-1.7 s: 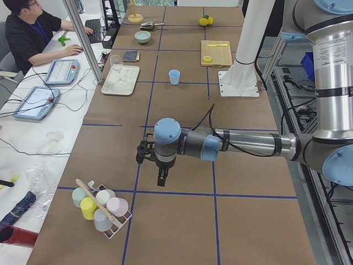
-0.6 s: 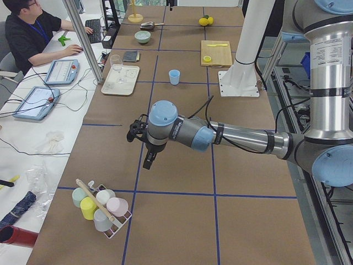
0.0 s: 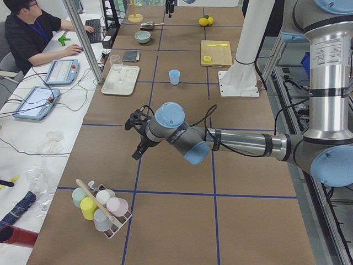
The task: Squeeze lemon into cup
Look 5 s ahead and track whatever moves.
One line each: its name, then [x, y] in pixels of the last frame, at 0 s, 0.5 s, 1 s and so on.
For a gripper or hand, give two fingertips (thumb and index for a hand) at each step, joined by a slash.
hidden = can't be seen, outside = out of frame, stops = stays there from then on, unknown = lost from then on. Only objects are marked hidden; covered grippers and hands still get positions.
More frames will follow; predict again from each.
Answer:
hand on the left: [77, 46]/[83, 48] [77, 46]/[83, 48] [73, 43]/[79, 45] [62, 31]/[68, 34] [51, 20]/[57, 23] [22, 7]/[22, 6] [16, 4]/[16, 1] [24, 8]/[25, 3] [32, 11]/[34, 5] [38, 16]/[44, 17] [34, 18]/[40, 20]
hand on the right: [89, 31]/[94, 30] [89, 29]/[96, 26] [86, 26]/[92, 23] [73, 23]/[75, 19] [59, 19]/[59, 16] [44, 33]/[41, 33] [41, 39]/[37, 42] [45, 40]/[41, 43] [48, 41]/[45, 43] stops
robot's left gripper: [136, 156]/[147, 140] [148, 171]/[158, 154] [154, 175]/[163, 158] stops
robot's right gripper: [170, 17]/[167, 14] [178, 29]/[176, 25] [193, 46]/[192, 42] [204, 56]/[203, 50] [206, 60]/[206, 53] [207, 60]/[206, 54] [208, 61]/[207, 54] stops

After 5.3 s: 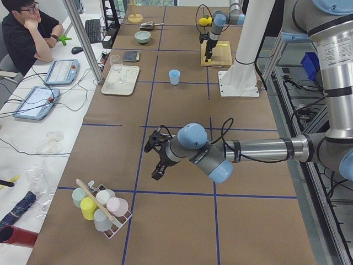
yellow lemon slice: [207, 58] [207, 58] [207, 58] [207, 57] [205, 55] [203, 54] [196, 55] [186, 60] [178, 67] [174, 72] [175, 72]
robot's right gripper: [206, 61]/[206, 57] [206, 61]/[205, 57] [205, 60]/[204, 56] [205, 58]/[204, 55] [203, 55]/[203, 52] [202, 55]/[202, 51] [196, 56]/[196, 52] [184, 60]/[185, 56] [174, 70]/[175, 65] [172, 74]/[173, 69] [174, 74]/[175, 69]

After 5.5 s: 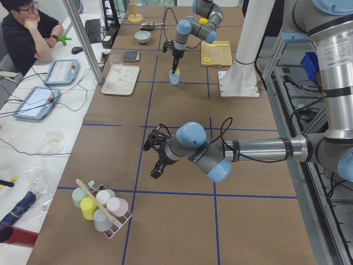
hand on the left: [32, 19]/[37, 21] [32, 19]/[37, 21] [29, 19]/[35, 21] [26, 19]/[34, 21] [25, 19]/[33, 20] [24, 20]/[31, 21] [21, 21]/[29, 23] stops
robot's left gripper: [153, 173]/[162, 156] [152, 173]/[162, 156] [150, 165]/[159, 149] [152, 151]/[156, 136] [155, 143]/[157, 130] [161, 136]/[162, 124] [168, 134]/[169, 123] [164, 134]/[168, 125] [157, 136]/[161, 127] [156, 136]/[159, 127] [156, 137]/[160, 129]
robot's right gripper: [174, 73]/[175, 68] [174, 74]/[175, 67] [174, 65]/[173, 58] [167, 43]/[164, 36] [169, 17]/[166, 12] [176, 5]/outside stops

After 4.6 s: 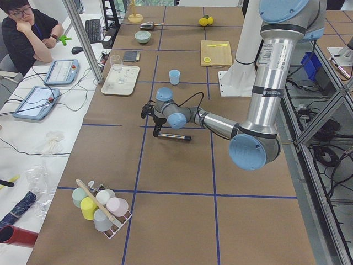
steel muddler with black tip: [173, 136] [173, 136] [173, 136] [173, 136] [173, 136] [173, 136] [173, 136] [174, 135] [171, 117] [167, 91] [165, 68]
robot's left gripper: [156, 137]/[159, 128] [156, 138]/[160, 129] [157, 139]/[160, 132] [158, 139]/[161, 132] [158, 138]/[160, 132] [159, 138]/[161, 132] [160, 138]/[161, 133] [160, 137]/[161, 133] [159, 124]/[161, 120] [156, 91]/[159, 88] [156, 63]/[160, 60]

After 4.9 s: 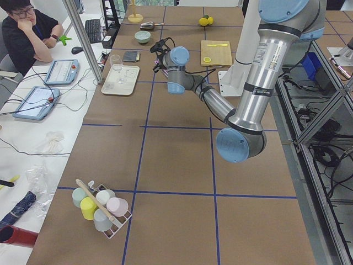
steel muddler with black tip: [164, 71] [168, 56] [169, 47] [168, 51] [169, 55] [170, 60] [170, 63] [170, 66] [171, 64] [171, 58] [170, 59]
robot's left gripper: [156, 68]/[160, 65] [161, 46]/[165, 43] [166, 36]/[170, 34] [163, 42]/[167, 40] [166, 50]/[169, 48] [167, 51]/[171, 49] [166, 56]/[169, 54] [166, 59]/[169, 57] [167, 55]/[170, 53] [167, 47]/[170, 45] [165, 46]/[169, 44]

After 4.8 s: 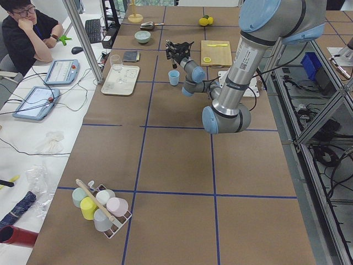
steel muddler with black tip: [172, 54] [169, 64] [167, 73] [166, 85] [170, 102] [172, 117] [170, 124] [167, 131] [166, 138] stops
robot's left gripper: [166, 45]/[170, 43] [161, 48]/[165, 46] [156, 60]/[159, 58] [157, 82]/[160, 78] [158, 102]/[160, 99] [159, 117]/[161, 114] [158, 127]/[160, 124] [153, 136]/[154, 133] [152, 140]/[153, 137] stops

